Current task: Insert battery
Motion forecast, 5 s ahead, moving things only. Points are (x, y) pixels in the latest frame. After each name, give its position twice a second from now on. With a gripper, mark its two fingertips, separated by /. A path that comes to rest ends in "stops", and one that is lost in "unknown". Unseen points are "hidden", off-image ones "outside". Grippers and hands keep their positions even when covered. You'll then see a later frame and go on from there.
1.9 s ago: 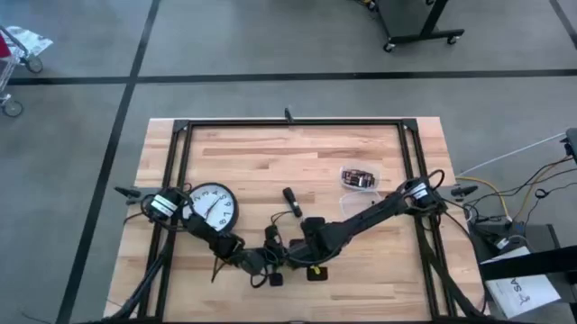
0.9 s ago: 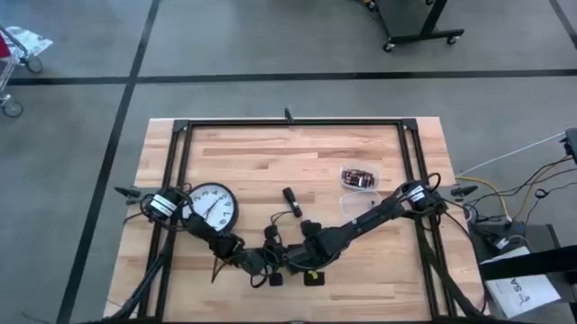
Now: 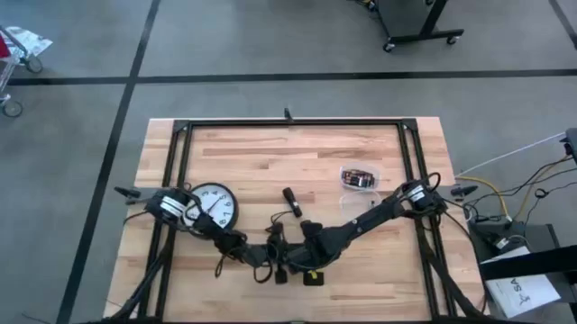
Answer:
black battery cover: (297, 249) (297, 249) (296, 247) (298, 239) hidden hidden hidden hidden hidden (293, 234) (287, 236)
left gripper: (298, 250)/(298, 255) (300, 251)/(300, 256) (299, 250)/(299, 256) (297, 247)/(297, 257) (280, 257)/(280, 263) (266, 263)/(266, 266) (261, 262)/(260, 266) (267, 253)/(265, 259) (283, 241)/(280, 250) (299, 235)/(294, 245) (295, 238)/(290, 247)
right gripper: (291, 248)/(291, 258) (292, 248)/(292, 258) (290, 245)/(291, 256) (295, 237)/(294, 248) (294, 231)/(293, 242) (293, 225)/(292, 236) (288, 222)/(287, 233) (291, 226)/(289, 238) (299, 237)/(297, 249) (306, 247)/(304, 259) (304, 247)/(302, 259)

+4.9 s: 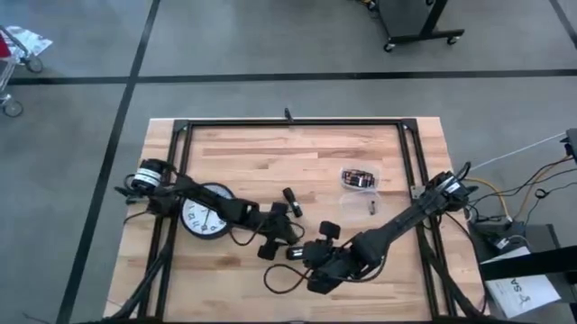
black battery cover: (289, 235) (275, 240) (275, 240) (281, 241) (269, 253) (269, 252) (272, 256) (273, 257) (274, 258) (273, 260) (277, 267)
left gripper: (299, 237)/(295, 245) (278, 241)/(270, 255) (274, 231)/(270, 250) (282, 234)/(278, 251) (271, 245)/(266, 261) (270, 245)/(265, 262) (275, 248)/(272, 264) (277, 249)/(274, 265) (279, 251)/(275, 265) (279, 252)/(276, 263) (281, 256)/(279, 265)

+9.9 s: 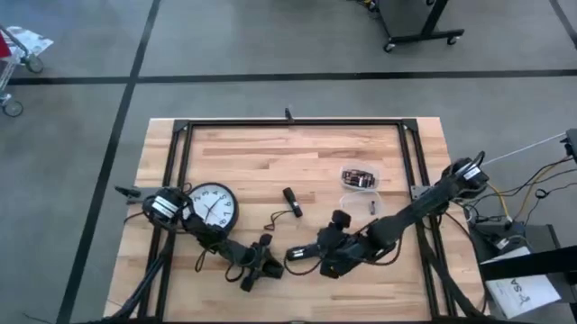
black battery cover: (272, 270) (279, 264) (286, 258) (293, 254) (298, 254) (302, 254) (302, 253) stops
left gripper: (282, 266)/(278, 276) (287, 260)/(284, 270) (293, 253)/(291, 263) (297, 248)/(296, 258) (301, 248)/(300, 258) (305, 248)/(303, 259) (305, 248)/(302, 259) (304, 246)/(302, 259) (303, 243)/(300, 260) (299, 244)/(295, 262) (295, 246)/(290, 264)

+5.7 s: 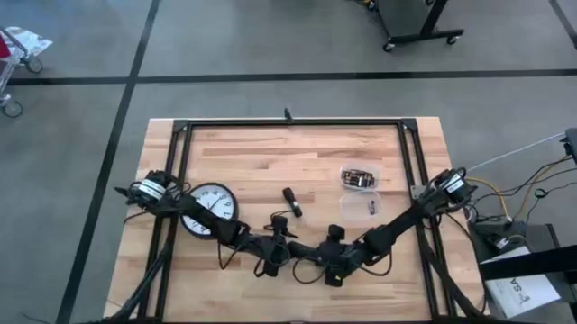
left gripper: (298, 238)/(293, 258) (298, 239)/(293, 258) (298, 241)/(293, 258) (298, 245)/(293, 258) (299, 246)/(295, 258) (301, 246)/(298, 257) stops

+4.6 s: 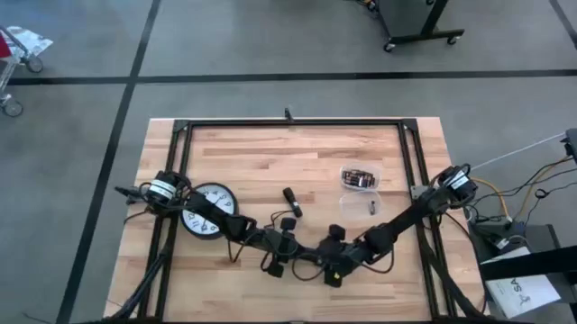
left gripper: (305, 248)/(301, 258) (305, 248)/(302, 258) (304, 245)/(299, 258) (300, 242)/(295, 257) (294, 246)/(291, 256) (295, 246)/(292, 256) (287, 245)/(284, 252) (288, 245)/(285, 252) stops

